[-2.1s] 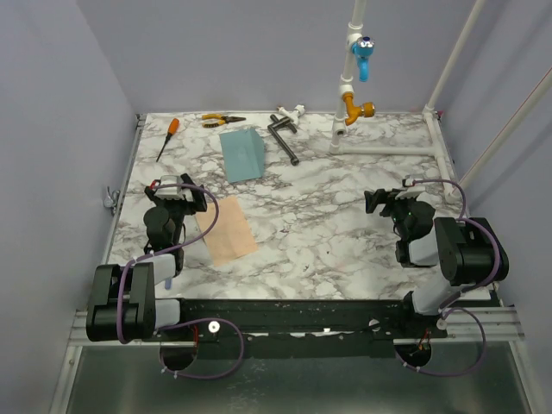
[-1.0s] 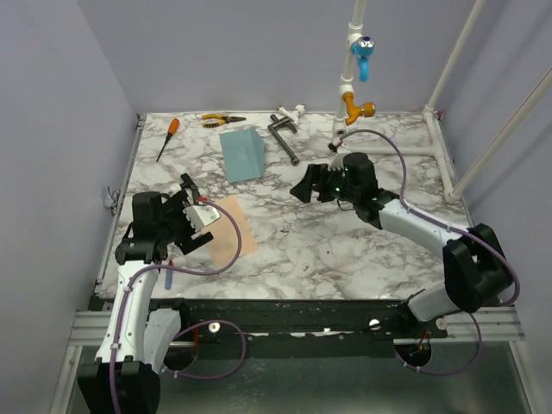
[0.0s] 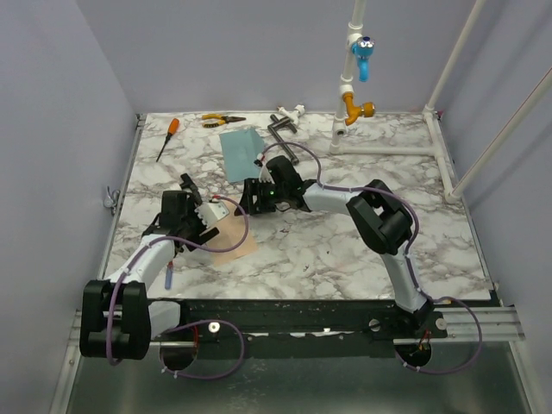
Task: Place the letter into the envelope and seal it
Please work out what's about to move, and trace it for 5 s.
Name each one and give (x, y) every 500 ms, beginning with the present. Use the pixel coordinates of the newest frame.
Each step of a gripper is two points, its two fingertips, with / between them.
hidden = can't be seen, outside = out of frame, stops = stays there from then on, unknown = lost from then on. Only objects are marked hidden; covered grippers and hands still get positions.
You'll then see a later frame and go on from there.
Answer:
tan paper letter: (226, 229) (227, 232) (228, 232) (233, 217) (237, 213) (242, 218) (247, 222) (239, 233) (234, 240) (235, 248) (236, 249)
robot's left gripper: (185, 215)/(199, 235) (190, 215)/(203, 235) (190, 215)/(204, 235) (198, 190)/(216, 219) (214, 204)/(227, 236) (226, 221)/(231, 238) (230, 234)/(230, 234) (232, 240)/(232, 240) (232, 243)/(232, 243) (238, 249)/(238, 249) (239, 245)/(239, 245)
robot's right gripper: (235, 215)/(249, 215) (233, 226)/(243, 228) (239, 230)/(239, 230) (238, 207)/(238, 207) (241, 217)/(241, 216) (240, 219)/(240, 219) (241, 221)/(242, 219) (250, 211)/(262, 192) (248, 259)/(257, 235) (234, 255)/(244, 232) (235, 251)/(235, 249)

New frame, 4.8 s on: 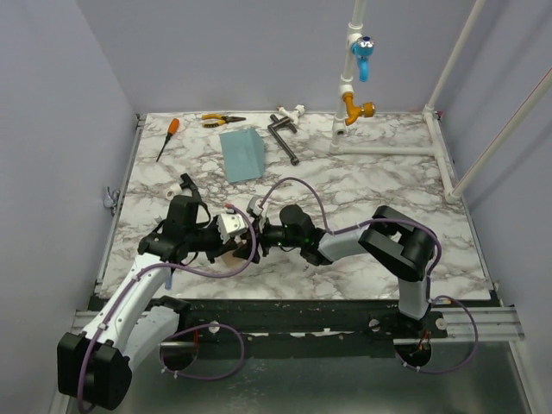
tan paper letter: (235, 250) (239, 248) (242, 247) (247, 246) (248, 243) (275, 216) (309, 201) (328, 194) (331, 190) (334, 187) (338, 184)
robot's left gripper: (239, 246)/(239, 246) (231, 228)/(238, 245) (228, 221)/(237, 252) (239, 242)/(239, 242) (240, 245)/(240, 245) (236, 223)/(246, 253) (245, 162)/(266, 184) (255, 130)/(281, 138) (251, 148)/(274, 153) (253, 160)/(267, 165) (249, 172)/(263, 179)
robot's right gripper: (233, 254)/(238, 239) (237, 250)/(237, 250) (242, 247)/(242, 247) (244, 249)/(244, 249) (243, 251)/(243, 245) (254, 232)/(254, 232) (317, 190)/(317, 190) (329, 189)/(329, 189) (331, 188)/(331, 188) (336, 184)/(336, 184) (338, 182)/(339, 182)

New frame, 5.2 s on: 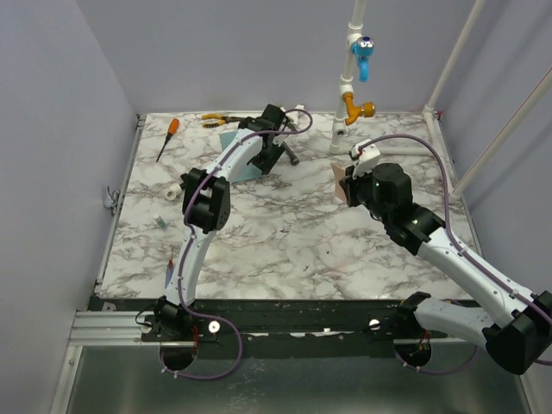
tan paper letter: (339, 183) (341, 182) (342, 181) (343, 179) (344, 179) (350, 179) (355, 179) (360, 179) (360, 181) (364, 181) (369, 179)
teal envelope: (242, 155) (242, 155) (241, 154) (241, 154) (241, 154) (242, 171) (243, 171) (243, 171) (243, 171) (243, 171) (242, 166)
robot's left gripper: (249, 165)/(262, 174) (254, 161)/(267, 178) (254, 162)/(262, 172) (249, 164)/(251, 165) (233, 158)/(237, 164) (240, 177)/(241, 186) (264, 203)/(263, 213) (262, 139)/(287, 150) (256, 167)/(282, 173) (246, 166)/(270, 176) (255, 171)/(255, 171)
robot's right gripper: (341, 180)/(341, 180) (343, 179)/(343, 179) (345, 178)/(345, 178) (346, 178)/(346, 178) (346, 177)/(346, 177) (351, 175)/(352, 175) (358, 175)/(358, 175) (360, 175)/(360, 175) (360, 177)/(360, 177) (363, 176)/(363, 176) (370, 173)/(371, 173)

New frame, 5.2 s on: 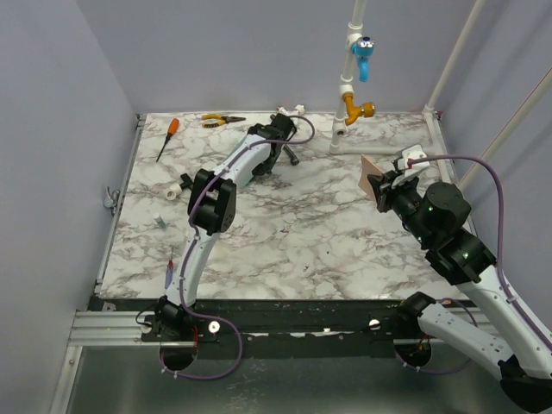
tan paper letter: (372, 178) (358, 183) (342, 199) (320, 201) (299, 200) (291, 200) (285, 210) (284, 221) (283, 226) (273, 228) hidden
teal envelope: (241, 164) (240, 217) (250, 228) (251, 224) (251, 224) (249, 224) (248, 223) (250, 222) (254, 223) stops
robot's left gripper: (253, 174)/(253, 174) (259, 235)/(259, 235) (273, 252)/(280, 265) (234, 193)/(257, 212) (233, 208)/(253, 227) (232, 213)/(251, 232) (227, 212)/(247, 229) (227, 206)/(245, 221) (218, 185)/(240, 199) (211, 202)/(232, 216) (212, 211)/(233, 225)
robot's right gripper: (370, 173)/(370, 173) (357, 177)/(357, 177) (341, 195)/(341, 195) (315, 197)/(315, 197) (296, 197)/(296, 197) (290, 197)/(290, 197) (281, 214)/(281, 214) (284, 221)/(284, 221) (285, 227)/(285, 227) (271, 224)/(271, 224) (262, 222)/(262, 222)

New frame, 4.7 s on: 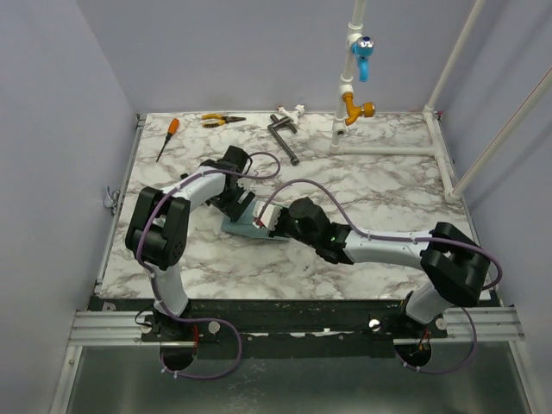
robot's left gripper: (211, 205)/(232, 219) (215, 207)/(236, 222) (225, 182)/(245, 198) (220, 179)/(237, 195) (217, 190)/(234, 209) (224, 194)/(241, 215) (221, 219)/(224, 247) (243, 232)/(235, 257) (247, 225)/(242, 244) (248, 233)/(245, 241) (247, 232)/(247, 232)
robot's right gripper: (268, 214)/(268, 214) (265, 243)/(265, 243) (267, 255)/(267, 255) (267, 255)/(267, 255) (258, 251)/(258, 251) (265, 250)/(265, 250) (269, 251)/(269, 251) (270, 246)/(270, 246) stops

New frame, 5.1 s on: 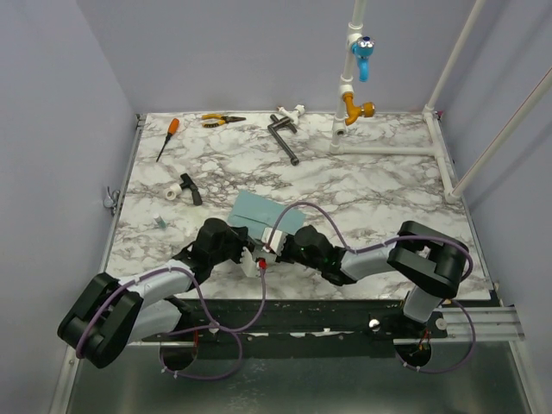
robot's left gripper: (248, 229)/(248, 229) (254, 226)/(254, 226) (253, 228)/(253, 228) (255, 230)/(255, 230) (253, 234)/(253, 234) (253, 234)/(253, 234) (253, 239)/(253, 239) (254, 247)/(254, 247) stops
robot's right gripper: (270, 242)/(270, 242) (265, 221)/(265, 221) (271, 222)/(271, 222) (264, 219)/(265, 217) (256, 233)/(263, 209) (263, 244)/(269, 221) (269, 252)/(270, 226) (273, 254)/(275, 230) (271, 257)/(271, 231) (269, 246)/(272, 222) (265, 235)/(270, 212)

